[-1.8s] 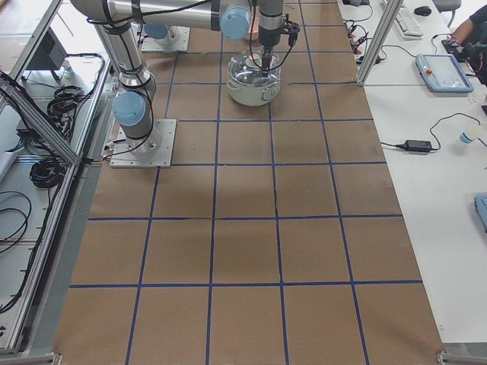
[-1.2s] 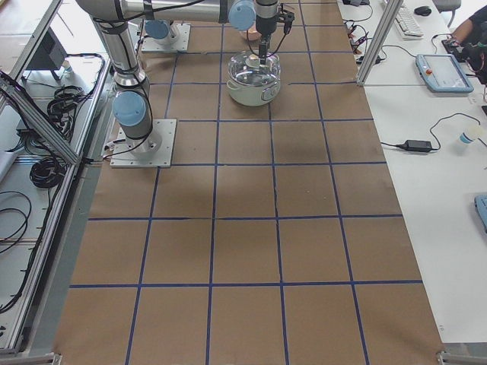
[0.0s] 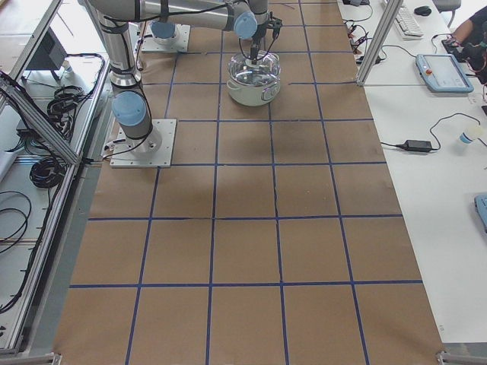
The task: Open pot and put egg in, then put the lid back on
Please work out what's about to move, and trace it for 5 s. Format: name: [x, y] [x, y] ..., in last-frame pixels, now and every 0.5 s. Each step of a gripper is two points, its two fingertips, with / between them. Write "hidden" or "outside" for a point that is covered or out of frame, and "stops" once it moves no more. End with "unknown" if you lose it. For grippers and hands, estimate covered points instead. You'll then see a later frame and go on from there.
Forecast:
glass pot lid: [254, 68] [254, 68] [254, 68] [254, 68] [261, 64] [268, 60] [272, 63] [277, 65] [279, 67] stops
robot's left gripper: [253, 3]/[244, 10] [253, 10]/[243, 18] [253, 15]/[242, 21] [254, 17]/[242, 22] [255, 21]/[241, 24] [258, 22]/[243, 25] [258, 23]/[244, 26] [259, 24]/[244, 26] [259, 25]/[244, 27] stops
robot's right gripper: [257, 49]/[254, 63] [258, 51]/[255, 65] [256, 52]/[253, 65] [254, 57]/[252, 65] [257, 54]/[256, 62] [268, 48]/[266, 56] [277, 53]/[275, 62] [279, 54]/[278, 63] stops

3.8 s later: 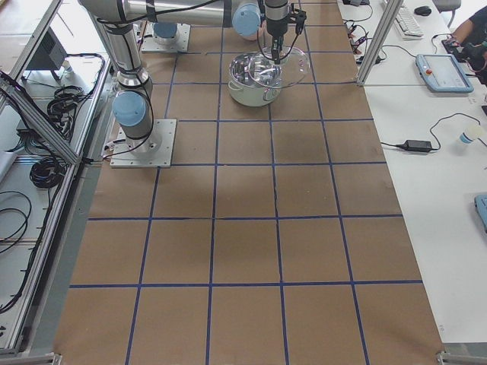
robot's left gripper: [259, 25]/[244, 27] [258, 27]/[243, 28] [257, 28]/[244, 29] [255, 29]/[246, 30] [254, 30]/[247, 31] [256, 27]/[249, 28] [261, 17]/[254, 19] [264, 18]/[258, 21] [266, 27]/[261, 31] [268, 43]/[264, 46] [270, 55]/[267, 59]

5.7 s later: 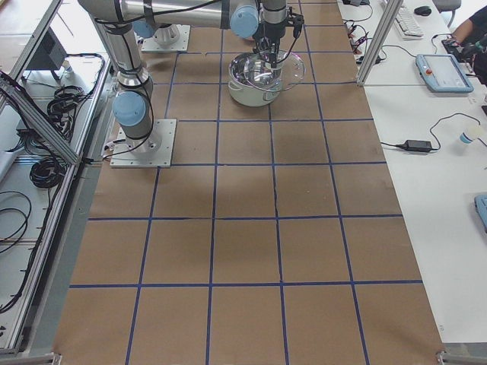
glass pot lid: [275, 71] [272, 70] [270, 68] [267, 68] [259, 68] stops
robot's left gripper: [271, 61]/[267, 65] [272, 53]/[266, 60] [266, 27]/[261, 34] outside outside stops
robot's right gripper: [275, 58]/[274, 66] [275, 58]/[273, 67] [274, 57]/[272, 66] [267, 54]/[265, 62] [258, 56]/[255, 63] stops

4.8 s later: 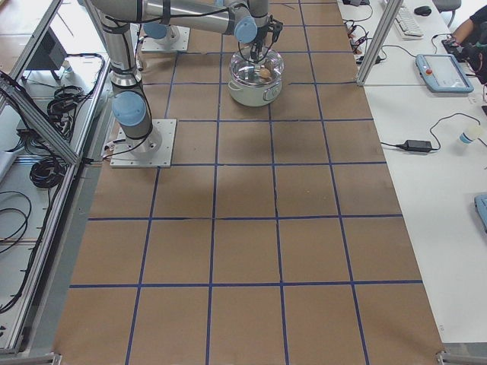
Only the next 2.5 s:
robot's right gripper: [258, 54]/[255, 62] [258, 55]/[256, 62] [259, 55]/[256, 62] [259, 54]/[256, 63] [260, 52]/[256, 63] [276, 48]/[273, 62]

